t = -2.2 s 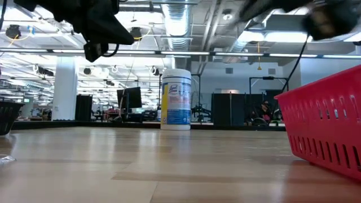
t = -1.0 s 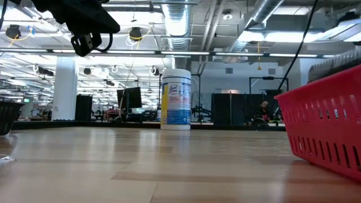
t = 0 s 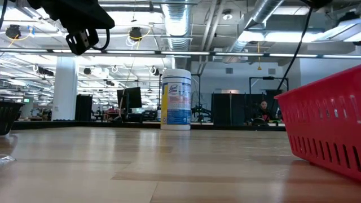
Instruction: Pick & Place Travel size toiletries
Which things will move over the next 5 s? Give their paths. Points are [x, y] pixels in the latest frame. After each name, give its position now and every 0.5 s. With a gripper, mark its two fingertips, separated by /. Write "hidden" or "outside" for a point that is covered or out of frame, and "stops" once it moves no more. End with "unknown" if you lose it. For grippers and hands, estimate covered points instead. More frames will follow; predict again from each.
toothbrush in clear wrapper: [2, 161] [2, 161] [2, 161] [2, 161] hidden [39, 158] [70, 154] [101, 149] [131, 142] [149, 133] [152, 131]
robot's left gripper: [112, 26]/[112, 26] [103, 23]/[103, 23] outside outside outside [37, 165]/[37, 165] outside outside [136, 166]/[136, 166] [167, 63]/[167, 63] [117, 45]/[117, 45]
robot's right gripper: outside outside [243, 26]/[252, 35] [226, 22]/[235, 32] [245, 12]/[254, 22] [234, 21]/[243, 31] [252, 14]/[260, 25] [260, 11]/[269, 22] [265, 13]/[273, 24] [261, 14]/[270, 25] [213, 52]/[221, 56]

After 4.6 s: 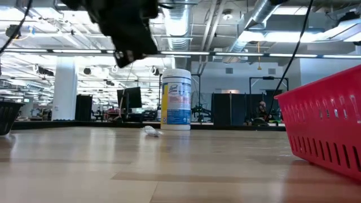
toothbrush in clear wrapper: [152, 131] [152, 131] [152, 131] [152, 131] [152, 131] [152, 131] [152, 131] [152, 131] [137, 131] stops
robot's left gripper: [158, 53]/[158, 53] [111, 47]/[111, 47] [111, 60]/[111, 60] [120, 63]/[120, 63] [104, 59]/[104, 59] [95, 48]/[95, 48] [94, 48]/[94, 48] [95, 48]/[95, 48] [97, 50]/[97, 50] stops
robot's right gripper: [259, 17]/[269, 26] [198, 56]/[206, 60] [170, 76]/[173, 77] [132, 61]/[132, 61] [130, 81]/[130, 81] [155, 102]/[156, 103] [145, 105]/[156, 109] [141, 119]/[159, 126] [139, 135]/[156, 141] [126, 116]/[141, 120] [127, 117]/[145, 121]

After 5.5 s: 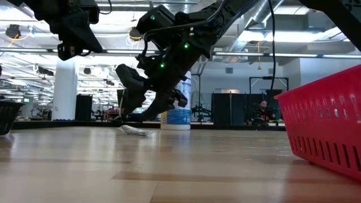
toothbrush in clear wrapper: [135, 131] [136, 131] [140, 131] [149, 127] [166, 90] [211, 50] [264, 23] hidden hidden hidden hidden
robot's left gripper: [101, 52]/[101, 52] [103, 53]/[103, 53] [103, 53]/[103, 53] [103, 52]/[103, 52] [104, 51]/[104, 51] [102, 47]/[102, 47] [112, 37]/[112, 37] [114, 29]/[114, 29] [126, 25]/[126, 25] [129, 19]/[129, 19] [130, 18]/[130, 18]
robot's right gripper: [126, 118]/[143, 122] [119, 139]/[138, 140] [125, 136]/[138, 138] [132, 139]/[135, 139] [153, 105]/[157, 107] [174, 67]/[179, 69] [247, 48]/[254, 52] outside outside outside outside

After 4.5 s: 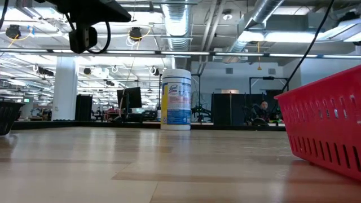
robot's left gripper: [129, 19]/[129, 19] [130, 18]/[130, 18] [131, 15]/[131, 15] [131, 15]/[131, 15] [132, 14]/[132, 14] [132, 14]/[132, 14] [137, 21]/[137, 21] [143, 22]/[143, 22] [148, 26]/[148, 26] [150, 33]/[150, 33] [151, 37]/[151, 37]
robot's right gripper: outside outside outside outside outside outside outside [173, 12]/[173, 12] [170, 11]/[170, 11] [174, 26]/[174, 26] [208, 34]/[208, 34]

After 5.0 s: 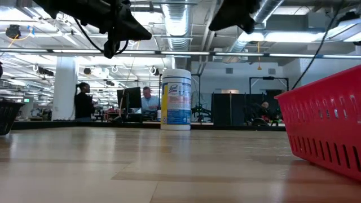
robot's left gripper: [151, 37]/[151, 37] [151, 41]/[151, 41] [151, 42]/[151, 42] [151, 42]/[151, 42] [151, 41]/[151, 41] [151, 41]/[151, 41] [152, 39]/[152, 39] [152, 38]/[152, 38] [151, 35]/[151, 35] outside outside
robot's right gripper: [208, 34]/[208, 34] [238, 54]/[238, 54] [262, 60]/[262, 60] [280, 62]/[280, 62] [285, 67]/[285, 67] [282, 58]/[282, 58] stops

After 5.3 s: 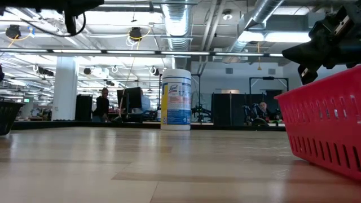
robot's left gripper: outside [98, 21]/[98, 21] [94, 18]/[94, 18] [98, 48]/[98, 48] stops

